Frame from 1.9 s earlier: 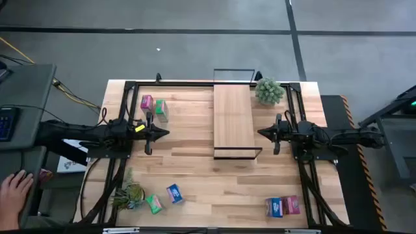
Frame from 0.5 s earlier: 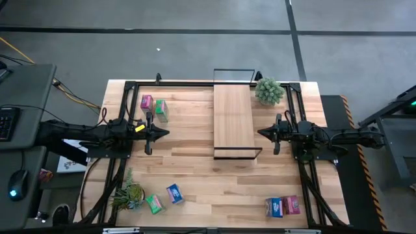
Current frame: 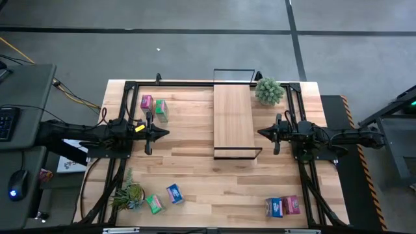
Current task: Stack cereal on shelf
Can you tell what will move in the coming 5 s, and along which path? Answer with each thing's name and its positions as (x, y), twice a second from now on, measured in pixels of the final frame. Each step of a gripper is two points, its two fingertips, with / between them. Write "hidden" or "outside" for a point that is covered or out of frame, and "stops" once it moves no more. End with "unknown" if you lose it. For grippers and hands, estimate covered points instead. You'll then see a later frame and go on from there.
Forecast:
robot's right gripper: (257, 131)/(257, 131) (257, 131)/(257, 131) (257, 131)/(257, 131) (257, 131)/(257, 131) (257, 131)/(257, 131) (257, 131)/(257, 131) (260, 123)/(260, 123) (254, 134)/(254, 127) (269, 174)/(272, 170) (277, 208)/(285, 205) (276, 212)/(286, 209)

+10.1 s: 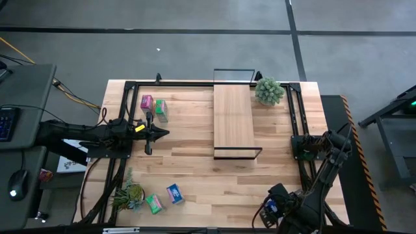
blue cereal box: (271, 207) (271, 207) (271, 207) hidden hidden hidden (237, 219) (241, 172) (247, 113) (249, 91) (248, 93)
robot's right gripper: (269, 209)/(283, 202) (269, 211)/(282, 204) (270, 213)/(283, 206) (267, 212)/(280, 205) (267, 212)/(280, 205) (269, 210)/(277, 206) (251, 222)/(256, 216) (218, 153)/(222, 147) (250, 88)/(256, 86) (247, 88)/(253, 86) (244, 90)/(250, 89)

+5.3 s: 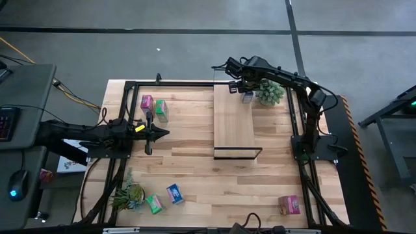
robot's left gripper: (169, 132)/(169, 133) (169, 132)/(169, 132) (169, 132)/(169, 132) (169, 132)/(169, 132) (169, 132)/(169, 133) (169, 132)/(169, 132) (169, 132)/(169, 133) (169, 132)/(169, 132) (169, 132)/(169, 132) (163, 115)/(163, 116) (156, 96)/(165, 100)
robot's right gripper: (244, 91)/(250, 90) (243, 93)/(249, 92) (243, 93)/(250, 92) (242, 93)/(251, 91) (243, 91)/(252, 88) (248, 82)/(258, 79) (262, 102)/(271, 95) (246, 132)/(249, 123) (251, 137)/(250, 125) stops

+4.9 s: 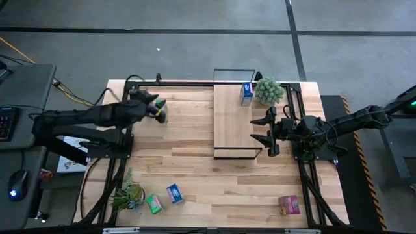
green cereal box: (162, 110) (162, 110) (162, 110) (162, 110) (162, 113) (184, 115) (212, 118) (239, 118) (241, 110) (244, 118) (244, 117)
robot's left gripper: (158, 94)/(165, 99) (156, 100)/(166, 103) (155, 101)/(165, 103) (156, 106)/(167, 108) (159, 107)/(165, 108) (182, 98)/(186, 101) (214, 110)/(216, 116) (240, 115)/(240, 121) (243, 108)/(243, 114) (246, 114)/(245, 120) (246, 114)/(246, 120)
robot's right gripper: (251, 135)/(250, 122) (250, 134)/(249, 123) (249, 135)/(249, 123) (249, 135)/(249, 123) (249, 135)/(249, 123) (249, 130)/(249, 119) (252, 131)/(251, 120) (259, 136)/(256, 123) (262, 139)/(259, 126) stops

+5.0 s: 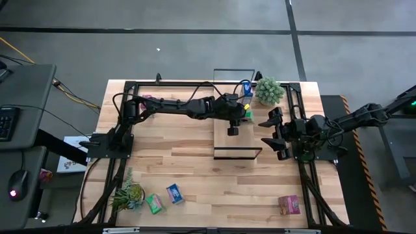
robot's left gripper: (246, 114)/(246, 120) (246, 112)/(246, 121) (247, 109)/(247, 119) (242, 99)/(243, 110) (230, 110)/(231, 111) (232, 122)/(232, 122) (237, 122)/(237, 122) (236, 112)/(236, 112) (237, 103)/(237, 103) (232, 104)/(232, 104) (237, 118)/(237, 118)

